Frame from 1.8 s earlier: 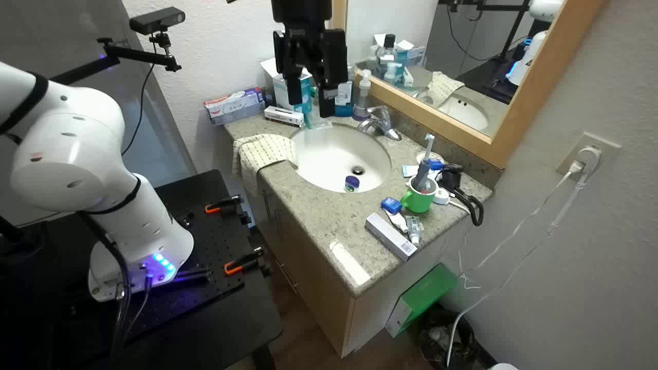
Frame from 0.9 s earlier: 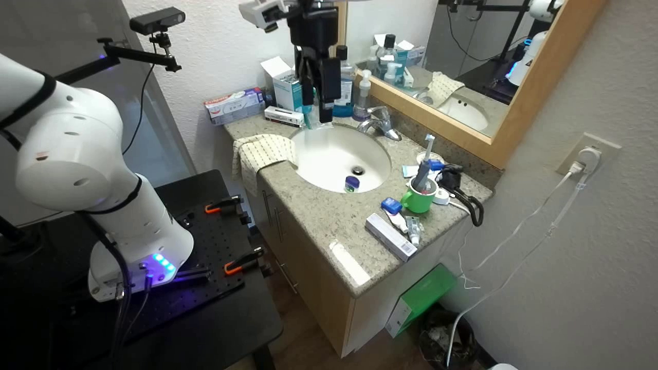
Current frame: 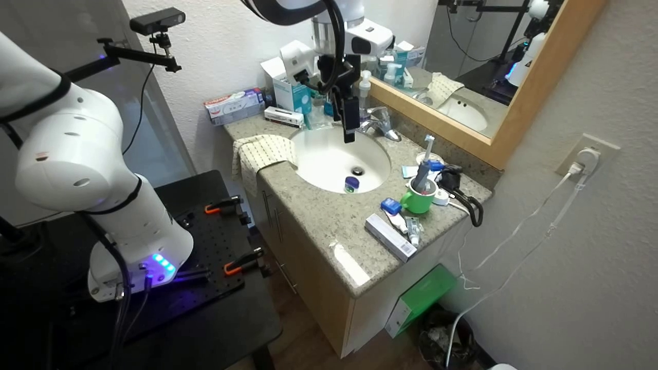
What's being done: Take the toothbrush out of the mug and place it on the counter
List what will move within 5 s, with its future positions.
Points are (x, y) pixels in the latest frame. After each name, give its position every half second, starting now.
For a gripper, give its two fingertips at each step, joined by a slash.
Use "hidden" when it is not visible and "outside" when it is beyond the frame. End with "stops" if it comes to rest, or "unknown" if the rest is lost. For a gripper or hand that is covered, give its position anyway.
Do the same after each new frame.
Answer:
gripper: (350, 139)/(339, 120) (373, 129)/(364, 109) (373, 153)/(370, 134) (381, 164)/(381, 145) (394, 165)/(395, 146) (398, 165)/(400, 145) (402, 168)/(406, 148) (412, 166)/(417, 145) (418, 172)/(425, 152) (421, 175)/(428, 156) (428, 173)/(431, 164)

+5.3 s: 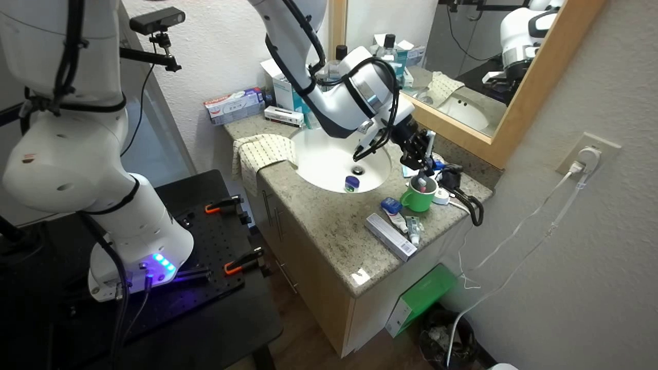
grey-blue electric toothbrush: (425, 168) (431, 170) (436, 159) (439, 146) (420, 138) (402, 130) (385, 131) (371, 138) (367, 151) (367, 165) (372, 173)
gripper: (431, 174)/(433, 168) (437, 178)/(440, 172) (443, 164)/(446, 158) (450, 145)/(453, 138) (443, 127)/(446, 120) (413, 127)/(414, 120) (394, 124)/(394, 118) (381, 132)/(381, 126) (376, 149)/(375, 143) (379, 166)/(380, 159) (386, 173)/(386, 166)

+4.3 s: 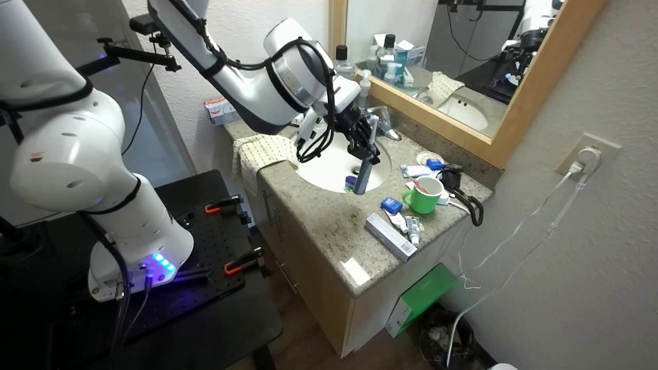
grey-blue electric toothbrush: (365, 162) (370, 170) (375, 178) (380, 185) (382, 182) (382, 180) (383, 177) (384, 173) stops
gripper: (376, 161)/(376, 154) (384, 172)/(385, 165) (388, 178)/(388, 172) (390, 182)/(389, 175) (392, 176)/(390, 170) (391, 176)/(389, 170) (391, 172)/(388, 166) (392, 165)/(389, 159) (394, 169)/(391, 162) (394, 168)/(390, 161) (394, 173)/(384, 157)

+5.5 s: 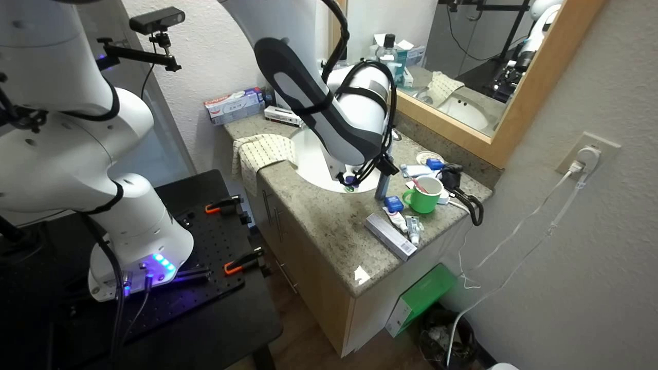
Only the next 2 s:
gripper: (393, 171)/(381, 150) (393, 163)/(380, 141) (400, 156)/(387, 134) (404, 136)/(388, 115) (410, 120)/(393, 99)

